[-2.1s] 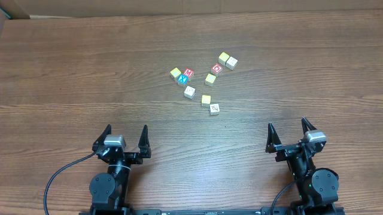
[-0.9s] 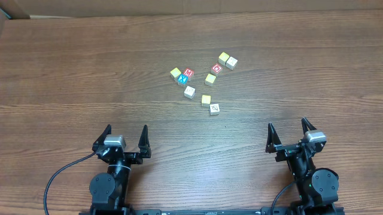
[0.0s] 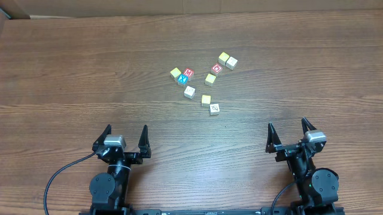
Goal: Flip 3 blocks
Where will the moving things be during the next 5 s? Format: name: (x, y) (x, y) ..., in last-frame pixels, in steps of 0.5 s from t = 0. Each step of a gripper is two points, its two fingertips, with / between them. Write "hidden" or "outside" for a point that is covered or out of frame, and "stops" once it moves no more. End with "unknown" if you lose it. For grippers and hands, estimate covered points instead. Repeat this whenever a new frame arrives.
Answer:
robot's left gripper: (113, 126)/(144, 126) (113, 126)/(144, 126) (122, 125)/(152, 129) (126, 112)/(155, 115) (149, 91)/(178, 93) stops
robot's right gripper: (271, 124)/(302, 119) (271, 123)/(302, 119) (260, 130)/(286, 121) (250, 115)/(275, 108) (225, 110)/(251, 112) (219, 108)/(242, 106) (206, 111)/(226, 105) (213, 109)/(224, 107) (217, 109)/(224, 109) (229, 128)/(236, 128) (226, 149)/(233, 149)

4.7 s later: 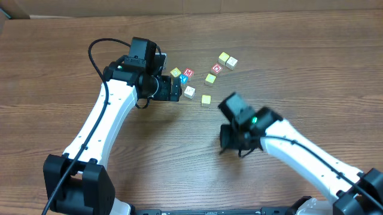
robot's left gripper: (152, 91)/(180, 92) (152, 92)/(179, 93) (152, 93)/(179, 94) (152, 93)/(179, 94) (157, 94)/(183, 94) (197, 101)/(217, 107) (200, 101)/(210, 103) (203, 100)/(206, 101) (196, 95)/(199, 95) (188, 108)/(191, 108) (193, 152)/(195, 152)
robot's right gripper: (225, 142)/(233, 143) (230, 156)/(237, 156) (224, 154)/(230, 154) (219, 154)/(232, 153) (221, 119)/(238, 120) (243, 109)/(263, 111) (252, 127)/(271, 128) (250, 128)/(269, 129) (255, 123)/(274, 126) (281, 104)/(300, 112) (278, 95)/(296, 102)

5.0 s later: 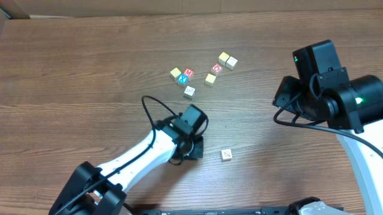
robot's left gripper: (193, 152)/(195, 152) (205, 153)/(208, 153) (212, 157)/(215, 157) (214, 158)/(217, 158) (211, 158)/(222, 157) (215, 157)/(218, 157) (205, 150)/(206, 150) (210, 172)/(210, 172) (217, 176)/(218, 176) (219, 175)/(219, 175) (218, 171)/(218, 171)
robot's right gripper: (278, 95)/(296, 102) (278, 97)/(295, 104) (278, 100)/(296, 107) (277, 101)/(295, 108) (278, 102)/(295, 109) (278, 103)/(296, 110) (278, 103)/(296, 110) (279, 103)/(294, 109) (280, 105)/(293, 109) stops

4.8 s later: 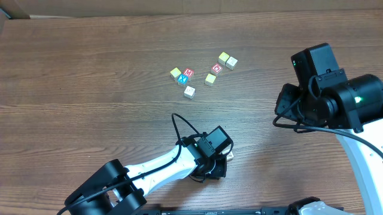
robot's left gripper: (219, 174)/(219, 174) (218, 165)/(218, 165) (216, 166)/(216, 166) (181, 154)/(181, 154) (180, 152)/(182, 152) (181, 151)/(182, 150) (182, 152)/(182, 152) (184, 149)/(184, 149) (201, 136)/(201, 136) (208, 140)/(208, 140) (215, 143)/(216, 143)
robot's right gripper: (280, 106)/(294, 111) (281, 107)/(294, 112) (281, 107)/(294, 112) (269, 118)/(274, 120) (255, 151)/(255, 151) (239, 155)/(239, 155) (233, 155)/(233, 155) (238, 152)/(238, 152) (246, 136)/(246, 136) (258, 137)/(258, 137) (257, 142)/(257, 142)

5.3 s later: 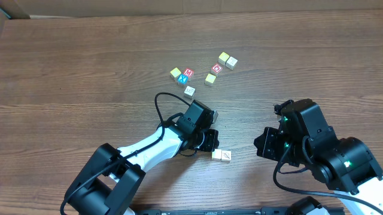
robot's left gripper: (216, 144)/(216, 144) (215, 146)/(215, 146) (216, 146)/(216, 146) (217, 147)/(217, 147) (219, 148)/(219, 148) (219, 148)/(219, 148) (201, 107)/(207, 107) (194, 83)/(204, 84) (189, 85)/(201, 87) (186, 88)/(195, 91) (186, 89)/(194, 92)
robot's right gripper: (256, 143)/(256, 143) (256, 143)/(256, 143) (256, 143)/(256, 143) (256, 143)/(256, 143) (256, 143)/(256, 143) (256, 143)/(256, 143) (249, 141)/(261, 144) stops

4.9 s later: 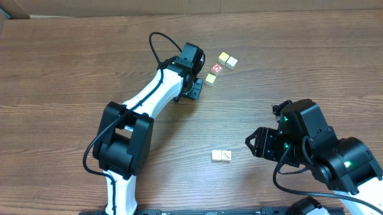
robot's left gripper: (186, 89)/(194, 92) (187, 91)/(194, 93) (187, 94)/(193, 95) (187, 94)/(189, 95) (182, 84)/(185, 85) (164, 107)/(167, 107) (180, 157)/(182, 157) (193, 161)/(195, 161) (200, 160)/(202, 160) stops
robot's right gripper: (247, 142)/(262, 145) (247, 142)/(261, 146) (246, 142)/(261, 146) (246, 141)/(260, 145) (248, 140)/(264, 144) (250, 143)/(266, 147) (250, 144)/(266, 148) (251, 145)/(267, 149) stops

